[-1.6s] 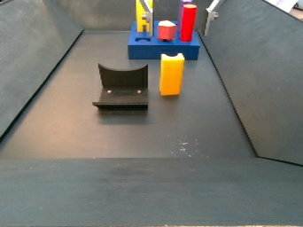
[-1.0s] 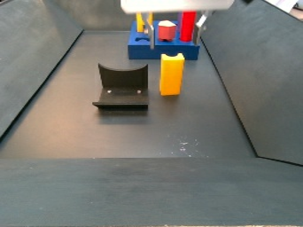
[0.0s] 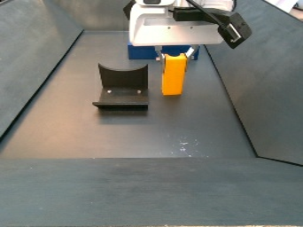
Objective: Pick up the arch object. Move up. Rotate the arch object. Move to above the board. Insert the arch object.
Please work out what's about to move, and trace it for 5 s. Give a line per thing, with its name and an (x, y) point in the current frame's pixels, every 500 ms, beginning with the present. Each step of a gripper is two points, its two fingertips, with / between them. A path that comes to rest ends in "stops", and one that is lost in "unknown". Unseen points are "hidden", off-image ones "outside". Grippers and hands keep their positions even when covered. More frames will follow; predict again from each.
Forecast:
yellow-orange arch block: (174, 74) (172, 71) (171, 67) (173, 61) (192, 42) (208, 17) (213, 8) stops
gripper: (163, 71)/(183, 70) (165, 71)/(179, 70) (162, 70)/(176, 69) (162, 55)/(177, 54) (179, 38)/(196, 38) (200, 8)/(218, 9) outside outside outside outside/(222, 0) outside/(219, 1)

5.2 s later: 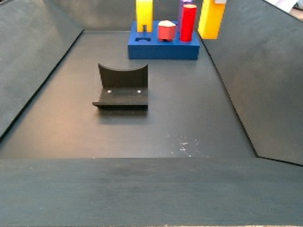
yellow-orange arch block: (214, 8) (213, 8) (214, 8) (214, 8) (214, 8) (213, 14) (211, 30) (208, 45) (205, 62) (201, 76) (201, 77)
gripper: outside/(217, 1) outside/(214, 1) outside/(212, 0) outside outside outside (225, 10)/(206, 10) (218, 38)/(201, 38) (212, 58)/(196, 58) (209, 72)/(194, 73) (217, 70)/(184, 70)

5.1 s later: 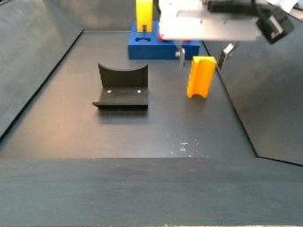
gripper: (218, 68)/(184, 67) (225, 45)/(188, 45) (223, 44)/(191, 49) (218, 42)/(195, 51) (213, 40)/(201, 53) (207, 39)/(208, 55) (201, 39)/(215, 55) (196, 40)/(220, 54) (191, 41)/(224, 52) (189, 43)/(226, 50) (189, 46)/(226, 47)

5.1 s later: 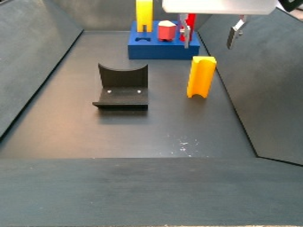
yellow-orange arch block: (201, 77) (203, 73) (204, 70) (205, 66) (212, 45) (218, 23) (224, 1) hidden hidden hidden hidden
gripper: (189, 46)/(226, 47) (188, 59)/(223, 59) (186, 74)/(219, 74) (197, 65)/(212, 65) (202, 42)/(218, 41) (208, 15)/(225, 14) outside outside outside outside outside

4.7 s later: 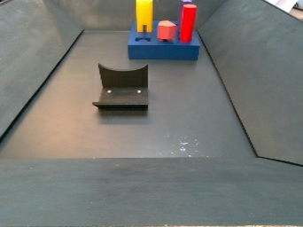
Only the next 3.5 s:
yellow-orange arch block: hidden hidden (143, 6) (144, 11) (144, 18) (144, 22) (143, 24) (143, 25)
gripper: outside outside outside (137, 9)/(149, 9) (139, 19)/(150, 19) (138, 22)/(149, 21) (138, 22)/(149, 21) (137, 27)/(148, 27)

